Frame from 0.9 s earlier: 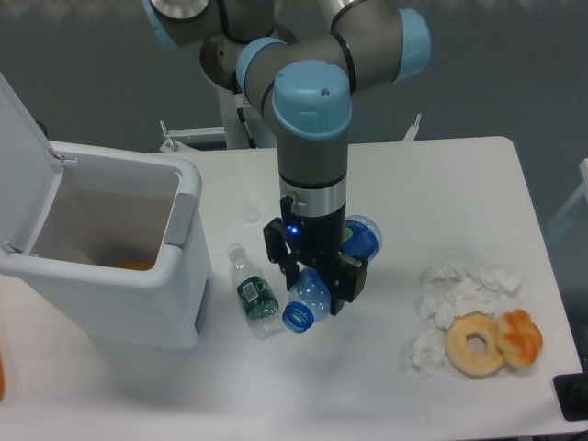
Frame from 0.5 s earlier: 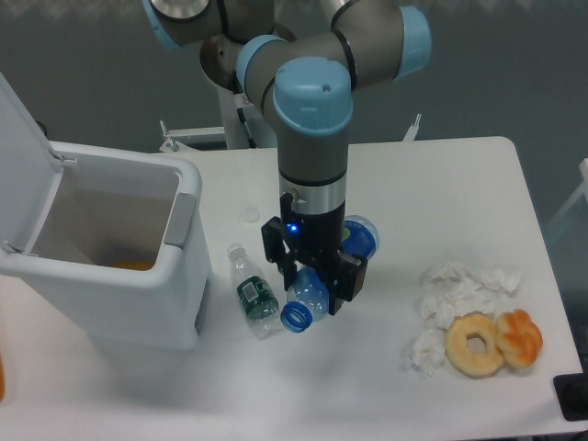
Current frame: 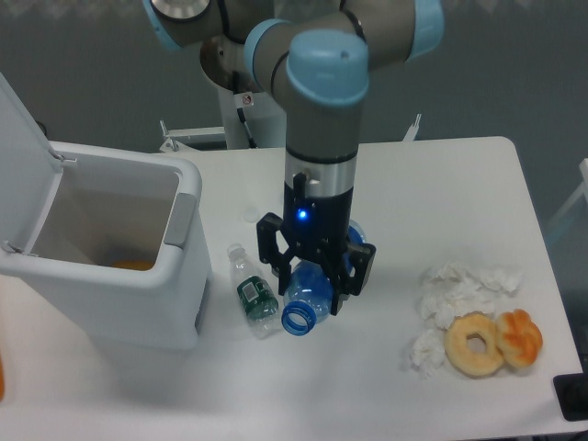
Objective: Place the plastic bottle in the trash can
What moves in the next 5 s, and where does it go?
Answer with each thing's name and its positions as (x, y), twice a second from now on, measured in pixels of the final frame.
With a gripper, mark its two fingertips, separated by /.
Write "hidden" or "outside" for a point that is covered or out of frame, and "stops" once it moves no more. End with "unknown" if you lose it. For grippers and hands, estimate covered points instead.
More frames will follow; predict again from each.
blue plastic bottle: (323, 271) (287, 250) (227, 211) (160, 191) (117, 193) (98, 197) (87, 200) (82, 205) (87, 212) (92, 216) (95, 217)
gripper: (337, 309)/(290, 291) (307, 283)/(250, 266) (249, 235)/(187, 211) (170, 218)/(107, 188) (128, 222)/(69, 189) (98, 230)/(44, 195) (94, 233)/(41, 197) (82, 238)/(32, 200) (83, 247)/(34, 208) (99, 251)/(51, 214) (98, 251)/(50, 214)

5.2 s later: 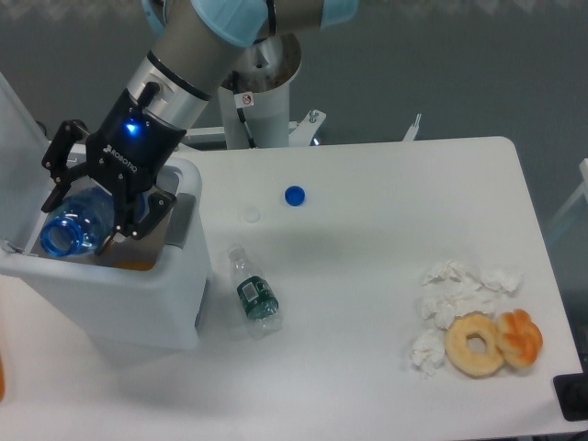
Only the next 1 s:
blue plastic bottle: (95, 217) (135, 232) hidden
gripper: (97, 251)/(49, 214) (104, 253)/(50, 210) (132, 246)/(69, 200)

